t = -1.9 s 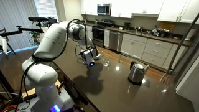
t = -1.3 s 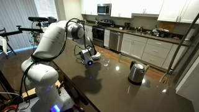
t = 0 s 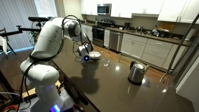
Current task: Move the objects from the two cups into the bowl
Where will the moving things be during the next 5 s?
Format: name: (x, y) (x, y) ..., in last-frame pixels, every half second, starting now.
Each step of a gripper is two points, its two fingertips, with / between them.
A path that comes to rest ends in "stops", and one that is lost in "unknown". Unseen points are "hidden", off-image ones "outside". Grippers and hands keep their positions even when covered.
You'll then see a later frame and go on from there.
gripper: (82, 54)/(85, 53) (83, 54)/(84, 54) (83, 54)/(84, 54) (84, 54)/(85, 54) (85, 53)/(86, 53) (85, 52)/(86, 52) (84, 52)/(85, 52) (83, 50)/(84, 49) stops

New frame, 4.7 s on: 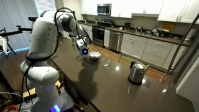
gripper: (83, 49)/(84, 49) (83, 50)/(84, 50) (84, 49)/(85, 49) (86, 48)/(87, 47) (88, 48)/(89, 48) (91, 48)/(92, 48) (92, 50)/(93, 50) (90, 51)/(90, 50) (91, 50)/(91, 50) (91, 50)/(91, 50) (93, 51)/(93, 50)

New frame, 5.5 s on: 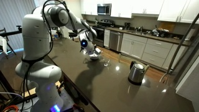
white cup: (98, 51) (97, 50) (97, 51) (98, 51) (98, 51) (98, 49) (98, 47) (98, 47) (97, 48) stops
gripper: (95, 51)/(95, 50) (94, 50)/(94, 49) (95, 50)/(95, 49) (94, 51)/(94, 50) (94, 51)/(94, 50) (94, 51)/(94, 50) (94, 47)/(94, 46) (94, 48)/(94, 47) (92, 52)/(92, 51) (93, 49)/(93, 48) (93, 45)/(93, 44)

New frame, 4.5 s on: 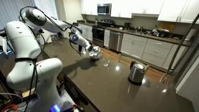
gripper: (93, 49)/(93, 48) (93, 45)/(93, 44) (93, 49)/(93, 48) (93, 54)/(93, 53) (93, 51)/(93, 51) (93, 46)/(92, 45) (93, 45)/(93, 44) (93, 51)/(93, 50) (94, 44)/(94, 43) (93, 49)/(92, 48) (93, 50)/(93, 49)

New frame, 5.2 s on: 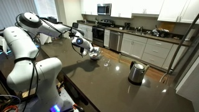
white cup: (96, 49) (95, 47) (90, 45) hidden hidden hidden hidden hidden hidden hidden hidden
gripper: (94, 50)/(94, 49) (93, 47)/(93, 46) (87, 45)/(88, 44) (85, 45)/(85, 44) (85, 46)/(85, 45) (85, 46)/(85, 45) (84, 47)/(85, 47) (84, 48)/(85, 48) (82, 50)/(83, 50) (82, 52)/(83, 51) (82, 53)/(83, 53)

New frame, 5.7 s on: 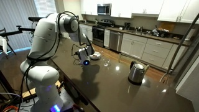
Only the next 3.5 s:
gripper: (82, 53)/(84, 53) (82, 54)/(84, 52) (82, 53)/(86, 51) (83, 52)/(86, 49) (83, 53)/(86, 50) (86, 54)/(88, 49) (88, 52)/(89, 46) (89, 53)/(90, 47)

